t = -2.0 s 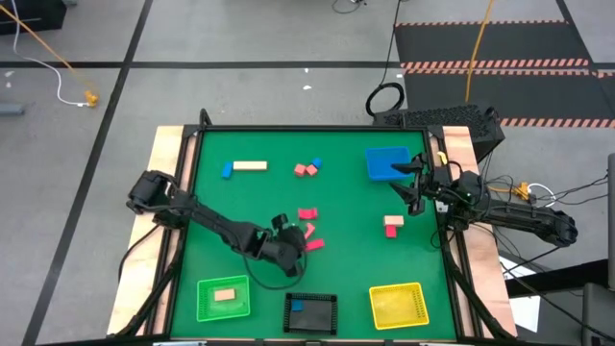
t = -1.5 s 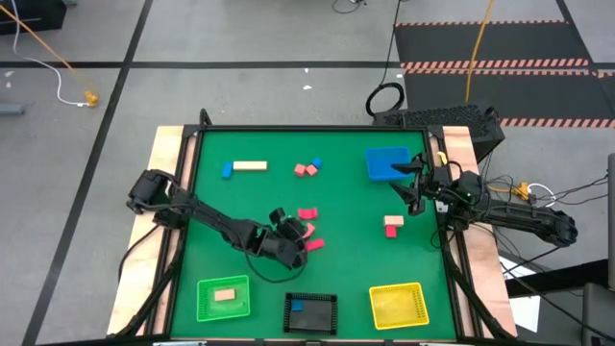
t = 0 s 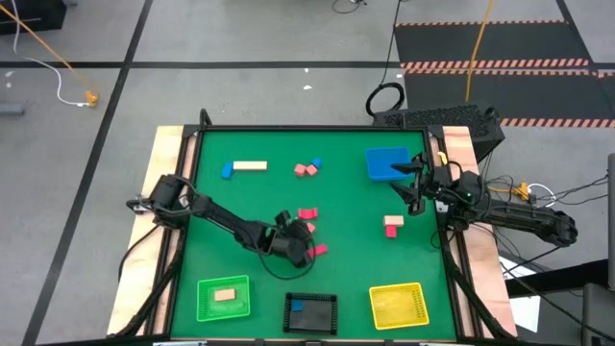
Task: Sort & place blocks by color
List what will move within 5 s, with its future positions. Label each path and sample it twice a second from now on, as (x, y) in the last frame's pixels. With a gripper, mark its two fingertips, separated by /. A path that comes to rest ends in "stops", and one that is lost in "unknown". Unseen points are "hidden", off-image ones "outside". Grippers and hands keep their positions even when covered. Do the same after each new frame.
pink arch block: (307, 231) (310, 231) (318, 230) (325, 227) (330, 213) (330, 192) (328, 188) (328, 189) (329, 189) (329, 188) (332, 183)
robot's left gripper: (306, 231)/(309, 237) (307, 235)/(309, 242) (319, 233)/(321, 240) (329, 227)/(329, 235) (333, 214)/(333, 222) (333, 188)/(335, 196) stops
robot's right gripper: (390, 183)/(392, 167) (390, 183)/(392, 167) (390, 183)/(392, 167) (391, 184)/(387, 174) (383, 181)/(380, 174) (362, 183)/(360, 180) (344, 181)/(347, 179) (335, 181)/(338, 180) (329, 186)/(333, 184) (327, 187)/(330, 185) (329, 181)/(330, 180)

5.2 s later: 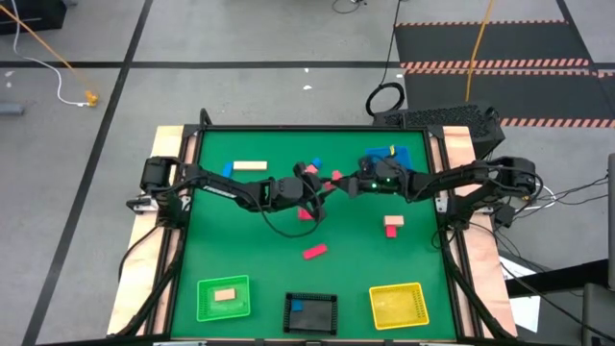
pink arch block: (333, 180) (350, 165) (377, 154) (388, 158) (383, 163) hidden hidden hidden hidden hidden hidden
robot's left gripper: (331, 181)/(335, 190) (324, 173)/(330, 183) (322, 171)/(328, 180) (320, 170)/(326, 177) (309, 171)/(314, 178) (297, 200)/(298, 209) (304, 210)/(303, 220) (306, 207)/(305, 217) (311, 205)/(310, 214) stops
robot's right gripper: (331, 177)/(333, 176) (347, 161)/(350, 160) (375, 151)/(379, 150) (384, 155)/(391, 153) (379, 153)/(390, 149) (375, 151)/(383, 147) stops

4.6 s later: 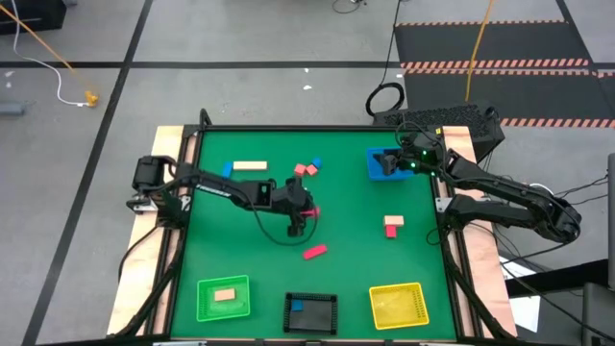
red arch block: (310, 212) (310, 212) (310, 212) (311, 212) (321, 215) (332, 215) (335, 214) (336, 213) stops
robot's left gripper: (311, 205)/(312, 215) (310, 200)/(310, 217) (307, 201)/(308, 220) (308, 211)/(309, 219) (319, 215)/(320, 222) (333, 213)/(334, 221) (334, 212)/(335, 221) (335, 212)/(336, 220) (338, 212)/(338, 220) stops
robot's right gripper: (375, 151)/(383, 147) (375, 151)/(383, 147) (375, 151)/(383, 147) (375, 151)/(383, 147) (375, 151)/(383, 147) (375, 151)/(383, 148) (373, 143)/(380, 142) (360, 172)/(364, 172) (347, 202)/(352, 204) (338, 201)/(343, 206) (339, 201)/(344, 205)

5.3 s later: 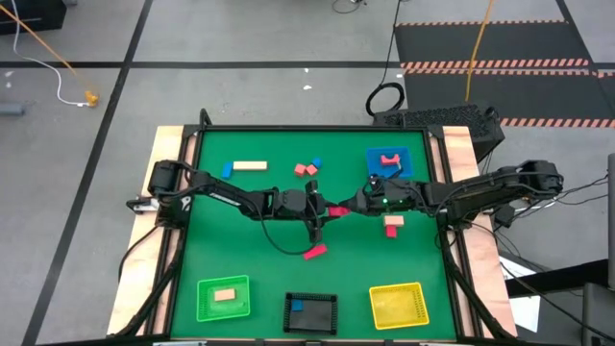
red arch block: (339, 210) (338, 207) (342, 203) (349, 216) (360, 252) (384, 290) (403, 309) (394, 304) stops
robot's left gripper: (338, 207)/(339, 216) (338, 204)/(339, 213) (337, 202)/(339, 211) (337, 196)/(340, 213) (328, 184)/(335, 201) (320, 188)/(328, 203) (314, 197)/(322, 212) (314, 197)/(322, 212) (315, 196)/(323, 211) (317, 205)/(324, 221) (317, 205)/(324, 221)
robot's right gripper: (339, 202)/(343, 205) (339, 204)/(342, 205) (339, 202)/(342, 203) (347, 203)/(350, 204) (362, 247)/(364, 248) (389, 291)/(392, 291) (407, 308)/(412, 310) (404, 309)/(413, 312) (387, 296)/(389, 295) (362, 234)/(365, 223) (370, 237)/(375, 227)

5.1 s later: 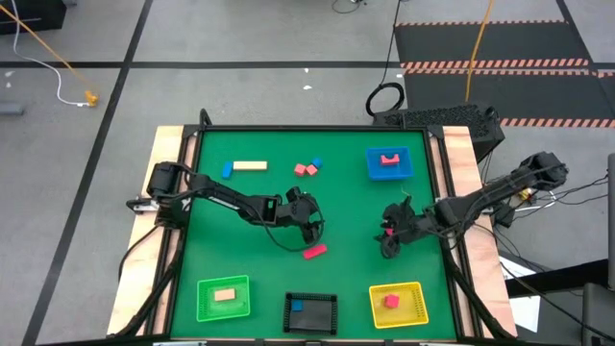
plain wooden block: hidden (394, 220) (394, 220) (394, 220) (385, 216) (369, 210) (358, 201) (342, 218) (328, 230) (324, 231) (310, 240)
robot's left gripper: (317, 205)/(324, 221) (318, 205)/(325, 220) (318, 205)/(325, 220) (318, 205)/(325, 220) (318, 205)/(325, 220) (318, 206)/(326, 221) (337, 214)/(340, 234) (342, 215)/(345, 234) (342, 221)/(345, 240) (343, 227)/(344, 236) (343, 231)/(344, 240)
robot's right gripper: (374, 237)/(379, 227) (382, 225)/(386, 213) (394, 220)/(399, 208) (391, 222)/(394, 210) (385, 223)/(390, 212) (367, 220)/(369, 215) (354, 201)/(354, 196) (338, 223)/(337, 216) (323, 235)/(322, 228) (324, 238)/(322, 225) (337, 227)/(337, 212)

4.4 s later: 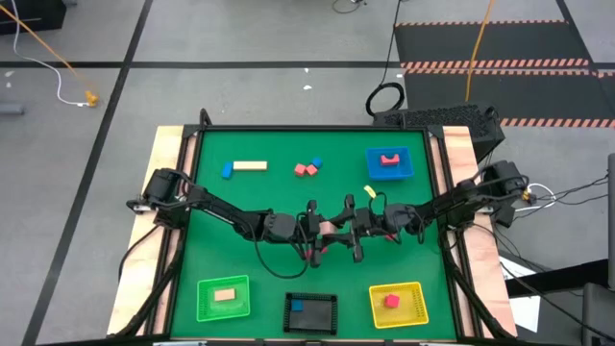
plain wooden block: (327, 230) (313, 238) (299, 247) (279, 260) (256, 278) (237, 292) stops
robot's left gripper: (343, 227)/(344, 236) (343, 230)/(344, 238) (324, 246)/(325, 254) (252, 280)/(253, 287) (222, 294)/(224, 302) (210, 305)/(212, 312) (227, 297)/(228, 304) (265, 242)/(266, 250) (273, 210)/(277, 216) (274, 189)/(277, 196) (273, 187)/(277, 193)
robot's right gripper: (323, 236)/(322, 226) (333, 229)/(332, 214) (351, 228)/(353, 218) (360, 235)/(365, 228) (360, 235)/(365, 228) (360, 235)/(365, 228) (366, 237)/(371, 229) (373, 236)/(381, 231) (379, 234)/(389, 234) (372, 235)/(382, 236) (378, 257)/(385, 252)

